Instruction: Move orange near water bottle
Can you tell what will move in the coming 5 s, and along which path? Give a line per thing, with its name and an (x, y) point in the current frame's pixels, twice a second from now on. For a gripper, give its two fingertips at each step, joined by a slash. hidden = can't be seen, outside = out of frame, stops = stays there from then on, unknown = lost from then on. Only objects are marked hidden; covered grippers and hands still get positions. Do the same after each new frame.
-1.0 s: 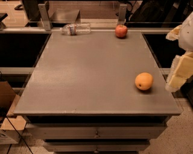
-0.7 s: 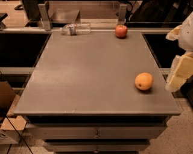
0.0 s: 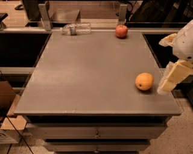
orange: (144, 81) (144, 81) (144, 81) (142, 79) (135, 74) (134, 77) (133, 82) (135, 79) (136, 76) stops
robot gripper: (161, 92)/(160, 43) (151, 93)/(152, 50) (144, 96)/(147, 59) (139, 92)/(140, 65) (132, 78)/(132, 64) (129, 65)/(127, 59) (128, 60)/(125, 58) (130, 66)/(130, 57) (133, 73)/(134, 56) (139, 86)/(145, 51) (138, 92)/(145, 57)

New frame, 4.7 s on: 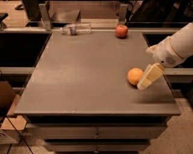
orange: (136, 76) (135, 77) (134, 77) (133, 75) (127, 68) (120, 56) (115, 40) (108, 41) (99, 37) (92, 31) (88, 29)
robot gripper: (140, 88)/(147, 51) (137, 95)/(144, 61) (132, 98)/(136, 71) (127, 89)/(130, 69) (121, 79)/(123, 63) (114, 67)/(117, 51) (109, 51)/(112, 35) (102, 51)/(105, 36) (93, 45)/(97, 32) (86, 38)/(90, 27) (82, 35)/(86, 25)

